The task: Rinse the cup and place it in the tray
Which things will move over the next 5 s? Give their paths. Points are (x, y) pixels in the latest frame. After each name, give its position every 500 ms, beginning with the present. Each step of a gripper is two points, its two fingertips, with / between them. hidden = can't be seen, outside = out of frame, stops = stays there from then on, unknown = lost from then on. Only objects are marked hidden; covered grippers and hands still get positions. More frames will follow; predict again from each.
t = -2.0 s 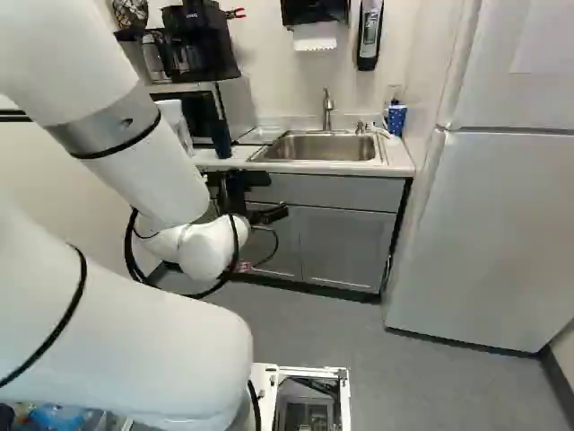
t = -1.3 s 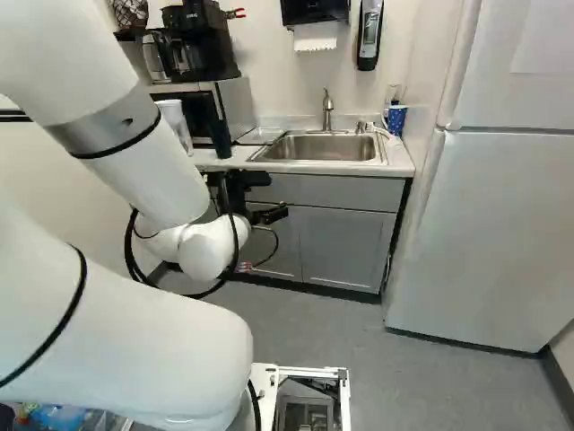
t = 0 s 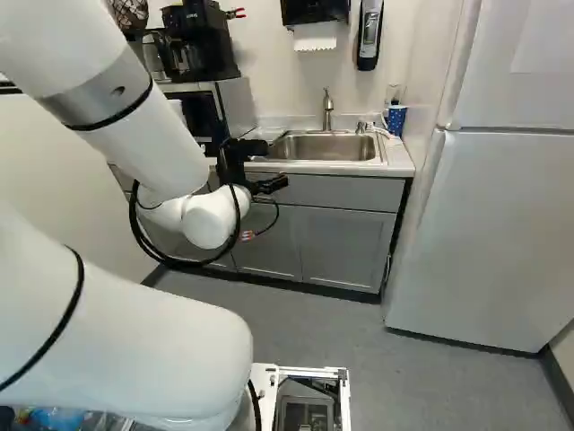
black robot gripper: (236, 185)/(283, 177) (236, 173)/(283, 166) (236, 163)/(283, 157) (236, 152)/(283, 147) (236, 143)/(283, 138) (236, 136)/(283, 131) (236, 126)/(283, 123) (236, 114)/(283, 111) (236, 107)/(283, 104) stops

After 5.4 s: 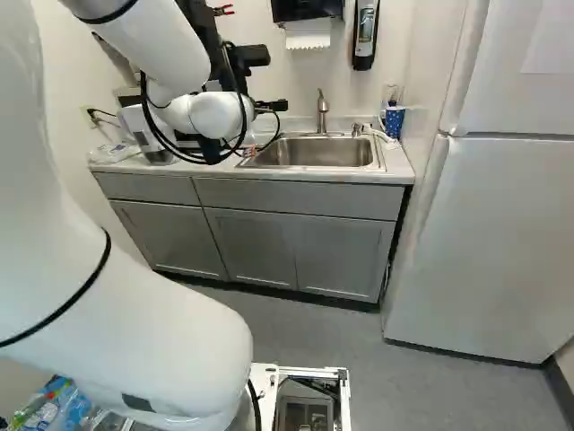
dark blue cup: (208, 144) (195, 147) (182, 150) (173, 153) (174, 155) stops
metal faucet handle: (321, 95) (314, 96) (307, 98) (304, 99) (311, 100) (317, 101) (325, 102) stops
black robot gripper: (236, 107)/(283, 104) (236, 107)/(283, 104) (236, 107)/(283, 104) (236, 107)/(283, 104) (236, 107)/(283, 104) (236, 107)/(283, 104) (236, 107)/(283, 104) (236, 107)/(283, 104) (236, 107)/(284, 104) (240, 107)/(287, 104) (249, 105)/(293, 104)

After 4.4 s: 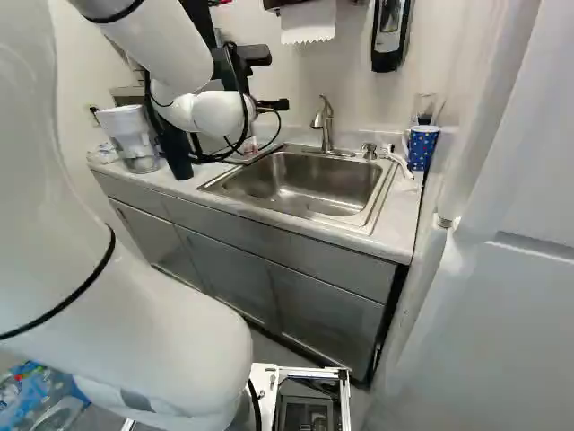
black robot gripper: (239, 107)/(285, 104) (248, 105)/(292, 104) (256, 104)/(298, 103) (264, 102)/(304, 103) (268, 94)/(307, 96) (273, 90)/(312, 94) (279, 93)/(317, 98) (285, 94)/(322, 100) (288, 93)/(324, 98) stops

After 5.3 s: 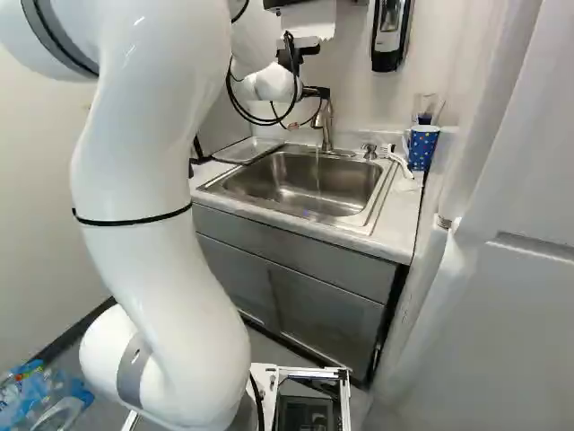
black robot gripper: (292, 89)/(327, 93) (292, 89)/(327, 93) (292, 89)/(327, 92) (287, 84)/(324, 88) (287, 81)/(326, 84) (289, 83)/(334, 83) (293, 94)/(340, 94) (294, 110)/(343, 112) (290, 127)/(341, 131) (282, 129)/(332, 133) (272, 127)/(321, 130)

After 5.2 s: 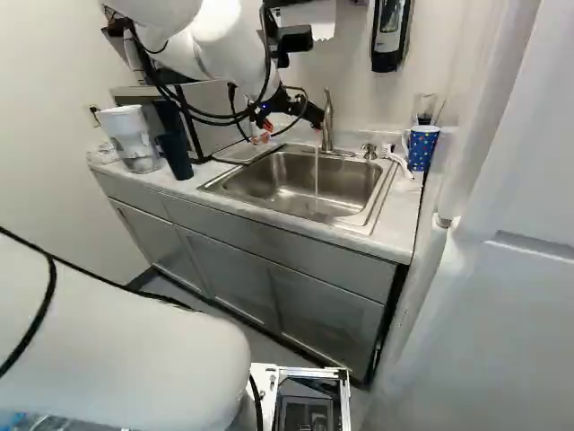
black robot gripper: (268, 127)/(317, 129) (253, 120)/(301, 123) (238, 117)/(286, 118) (224, 113)/(272, 114) (209, 110)/(257, 110) (195, 110)/(243, 107) (181, 110)/(229, 107) (166, 111)/(214, 107) (154, 116)/(202, 110) (148, 127)/(195, 121) (146, 134)/(193, 127)

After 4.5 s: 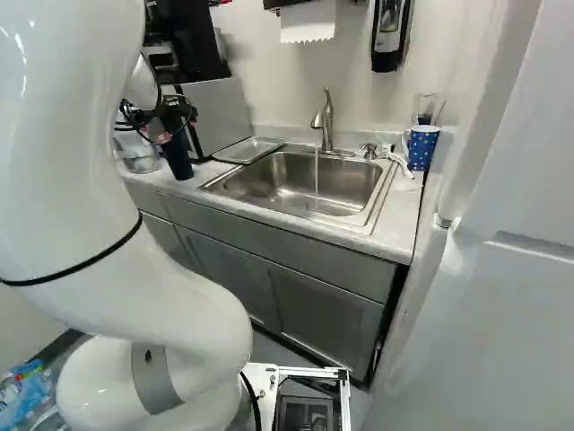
black robot gripper: (148, 127)/(195, 121) (146, 134)/(193, 127) (147, 140)/(194, 134) (149, 144)/(195, 138) (151, 148)/(196, 143) (154, 153)/(199, 149) (157, 157)/(200, 152) (160, 159)/(199, 154) (161, 160)/(197, 156) (162, 161)/(194, 157) (165, 158)/(196, 154)

